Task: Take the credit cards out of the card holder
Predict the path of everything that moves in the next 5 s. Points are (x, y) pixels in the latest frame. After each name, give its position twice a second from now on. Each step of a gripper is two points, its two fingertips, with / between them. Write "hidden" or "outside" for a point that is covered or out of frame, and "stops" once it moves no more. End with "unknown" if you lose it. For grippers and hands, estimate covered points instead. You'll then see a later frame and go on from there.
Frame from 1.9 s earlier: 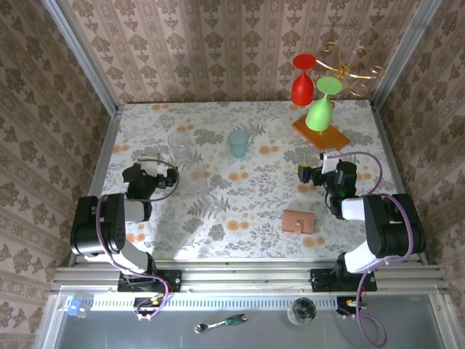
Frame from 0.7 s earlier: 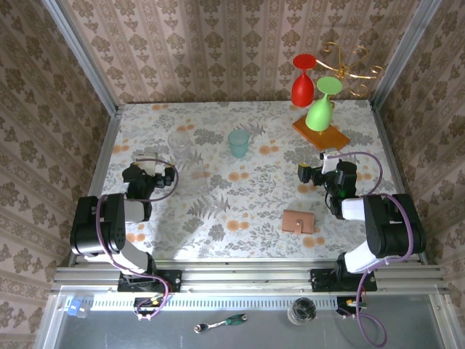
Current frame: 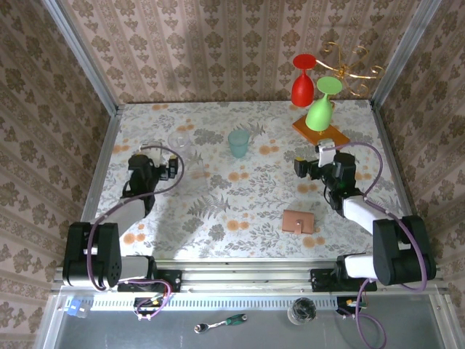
clear plastic tray: (193, 177) (193, 177) (193, 177) (193, 177) (200, 176) (209, 174) (225, 162) (234, 158) (237, 164) (241, 167) (242, 167)
robot's left gripper: (145, 155)/(171, 157) (151, 164)/(172, 161) (170, 176)/(181, 172) (174, 179)/(179, 178) (178, 179)/(178, 179) (195, 172)/(195, 172) (216, 162)/(216, 162) (220, 156)/(221, 156) (223, 160)/(223, 160) (226, 163)/(230, 163) (227, 162)/(233, 161)
robot's right gripper: (298, 158)/(322, 151) (272, 160)/(295, 150) (261, 161)/(284, 151) (259, 163)/(282, 152) (260, 163)/(283, 152) (261, 162)/(285, 152) (264, 160)/(289, 150) (267, 162)/(293, 152) (270, 161)/(296, 152) (272, 164)/(298, 154) (275, 169)/(301, 162)

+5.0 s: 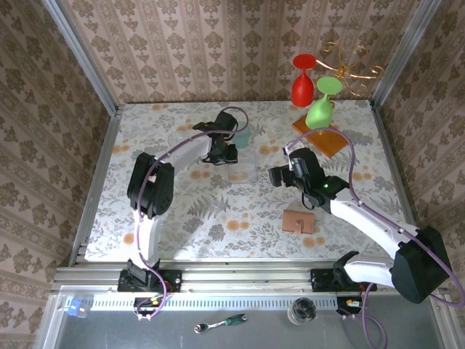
pink leather card holder: (298, 222) (298, 222) (298, 222) (297, 221) (295, 218) (287, 213) (271, 213) (252, 214) (241, 214) stops
robot's left gripper: (227, 162)/(233, 162) (224, 156)/(232, 155) (214, 157)/(222, 156) (212, 157)/(220, 155) (205, 155)/(214, 153) (204, 157)/(213, 155) (195, 166)/(205, 164) (189, 179)/(198, 176) (189, 181)/(199, 178) (193, 184)/(203, 181) (196, 187)/(205, 184)
robot's right gripper: (275, 169)/(301, 162) (277, 185)/(303, 192) (289, 212)/(306, 234) (294, 210)/(304, 234) (292, 206)/(303, 226) (287, 205)/(299, 221) (255, 204)/(273, 209) (233, 209)/(251, 208) (232, 212)/(254, 208) (232, 204)/(255, 201) (234, 210)/(255, 207)

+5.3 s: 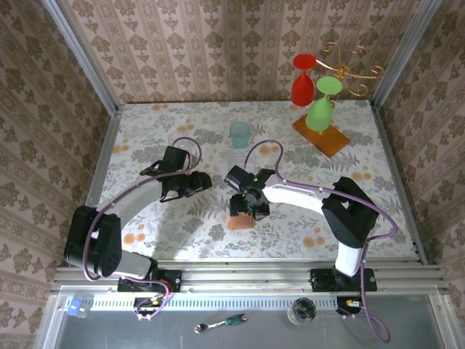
robot's left gripper: (202, 189)/(210, 185) (212, 194)/(219, 192) (218, 200)/(220, 199) (219, 199)/(220, 198) (219, 199)/(220, 199) (218, 203)/(219, 203) (222, 205)/(224, 205) stops
robot's right gripper: (237, 212)/(257, 212) (237, 210)/(254, 209) (241, 213)/(252, 213) (238, 212)/(248, 212) (239, 212)/(248, 211) (241, 213)/(247, 212) (243, 212)/(245, 212) (245, 212)/(253, 211) (255, 210)/(262, 209) (255, 214)/(261, 215) (251, 213)/(255, 213)

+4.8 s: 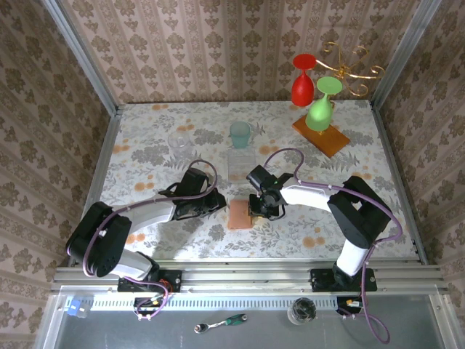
pink leather card holder: (240, 214) (239, 214) (239, 212) (239, 207) (236, 206) (241, 207) stops
robot's left gripper: (224, 204)/(226, 203) (224, 203)/(226, 202) (223, 202)/(224, 201) (218, 197)/(219, 197) (213, 197)/(214, 196) (219, 208)/(220, 207) stops
robot's right gripper: (252, 214)/(257, 215) (252, 213)/(254, 213) (253, 208)/(254, 208) (250, 200)/(251, 200) (243, 197)/(244, 197) (260, 201)/(262, 201) (267, 205)/(268, 205) (266, 207)/(267, 207) stops

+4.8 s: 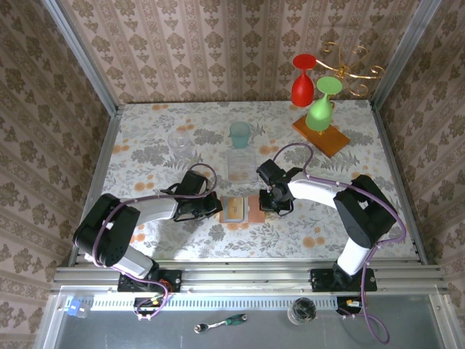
robot's right gripper: (266, 209)/(267, 209) (266, 209)/(267, 209) (268, 209)/(270, 209) (266, 208)/(268, 208) (266, 208)/(273, 208) (273, 208)/(284, 208) (277, 208)/(288, 207) (276, 200)/(287, 199) (258, 197)/(268, 198) (257, 203)/(267, 204) (257, 207)/(265, 208)

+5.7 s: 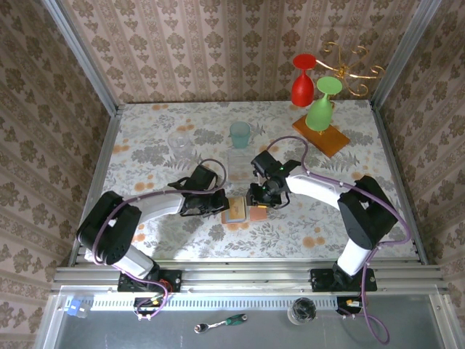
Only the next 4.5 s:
robot's right gripper: (250, 204)/(258, 205) (248, 207)/(258, 208) (248, 208)/(257, 209) (249, 207)/(258, 207) (242, 203)/(251, 203) (239, 206)/(247, 207) (236, 206)/(243, 208) (236, 207)/(242, 208) (238, 208)/(243, 209) (240, 208)/(245, 209)

